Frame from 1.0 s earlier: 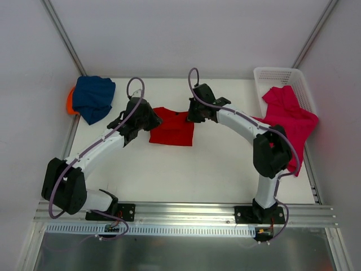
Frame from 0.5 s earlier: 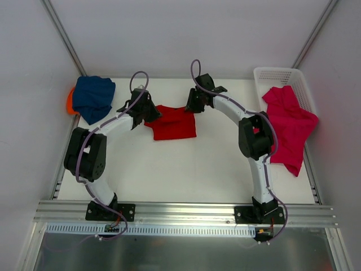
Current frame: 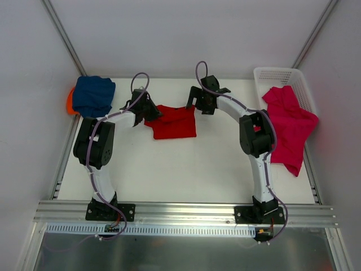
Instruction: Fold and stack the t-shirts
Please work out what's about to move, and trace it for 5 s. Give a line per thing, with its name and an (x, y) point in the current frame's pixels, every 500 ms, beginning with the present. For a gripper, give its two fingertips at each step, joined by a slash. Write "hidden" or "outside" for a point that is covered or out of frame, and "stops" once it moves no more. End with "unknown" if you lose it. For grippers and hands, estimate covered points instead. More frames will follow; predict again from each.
red t-shirt: (172, 123) (175, 123) (175, 123) (175, 123) (175, 123) (175, 123) (175, 123) (175, 123) (175, 123) (178, 122) (188, 115)
robot's left gripper: (161, 115)/(163, 114) (148, 93)/(161, 84) (135, 92)/(151, 87) (122, 114)/(142, 112) (120, 117)/(140, 115) (118, 117)/(138, 114) (117, 118)/(137, 114) (134, 134)/(149, 125) (141, 139)/(153, 129) (160, 131)/(170, 121) (175, 126)/(175, 126)
robot's right gripper: (187, 108)/(202, 113) (195, 109)/(213, 113) (181, 115)/(181, 115) (173, 130)/(173, 130) (166, 123)/(166, 123) (170, 117)/(170, 117) (177, 91)/(191, 94) (208, 106)/(224, 109) (240, 129)/(256, 133) (254, 140)/(272, 145) (261, 145)/(278, 150)

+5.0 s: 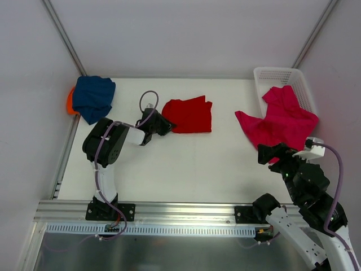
red t-shirt: (188, 116) (180, 107) (150, 97) (135, 97) (122, 93) (110, 88) (99, 84) (99, 93) stops
robot's left gripper: (175, 127)/(175, 126) (165, 100)/(166, 100) (133, 99)/(134, 99) (113, 94)/(114, 94) (110, 79)/(110, 79) (98, 74)/(99, 74) (80, 74)/(84, 73) (64, 89)/(84, 84) (85, 79)/(105, 76) (117, 101)/(138, 101) (99, 130)/(122, 128)
robot's right gripper: (260, 144)/(278, 149) (260, 147)/(277, 153) (267, 152)/(285, 158) (270, 154)/(288, 161) (267, 155)/(286, 162) (264, 155)/(283, 161) (261, 155)/(281, 160) (261, 155)/(281, 161) (261, 155)/(281, 161) (247, 151)/(269, 155) (250, 156)/(272, 157)

